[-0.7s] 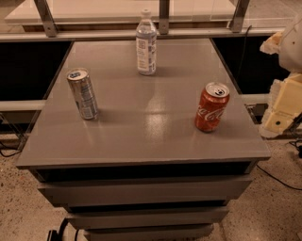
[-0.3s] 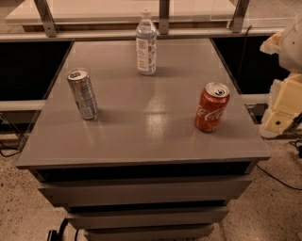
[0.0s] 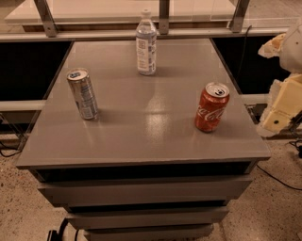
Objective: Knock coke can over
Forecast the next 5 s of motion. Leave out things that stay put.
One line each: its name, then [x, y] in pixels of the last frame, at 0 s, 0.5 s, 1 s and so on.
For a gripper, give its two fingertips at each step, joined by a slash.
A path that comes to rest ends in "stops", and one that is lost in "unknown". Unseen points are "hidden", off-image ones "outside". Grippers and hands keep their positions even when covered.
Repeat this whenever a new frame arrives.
red coke can: [212, 107] [212, 107] [212, 107] [211, 108] [207, 109] [208, 100] [207, 81] [201, 69] [185, 81] [199, 99] [220, 104]
robot gripper: [261, 132]/[260, 52] [246, 133]/[247, 65] [229, 134]/[233, 75] [211, 133]/[219, 86] [193, 126]/[203, 96] [194, 116]/[204, 88] [196, 100]/[203, 71] [193, 91]/[198, 61] [182, 103]/[185, 72] [198, 119]/[198, 88] [222, 123]/[218, 93]

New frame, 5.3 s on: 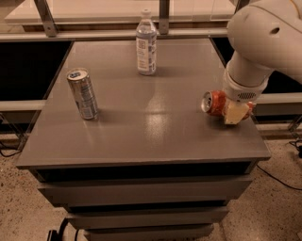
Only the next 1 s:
red coke can: [227, 105] [228, 108] [220, 113]
robot gripper: [230, 124]/[226, 95] [236, 129]/[228, 90] [242, 142]/[224, 74]

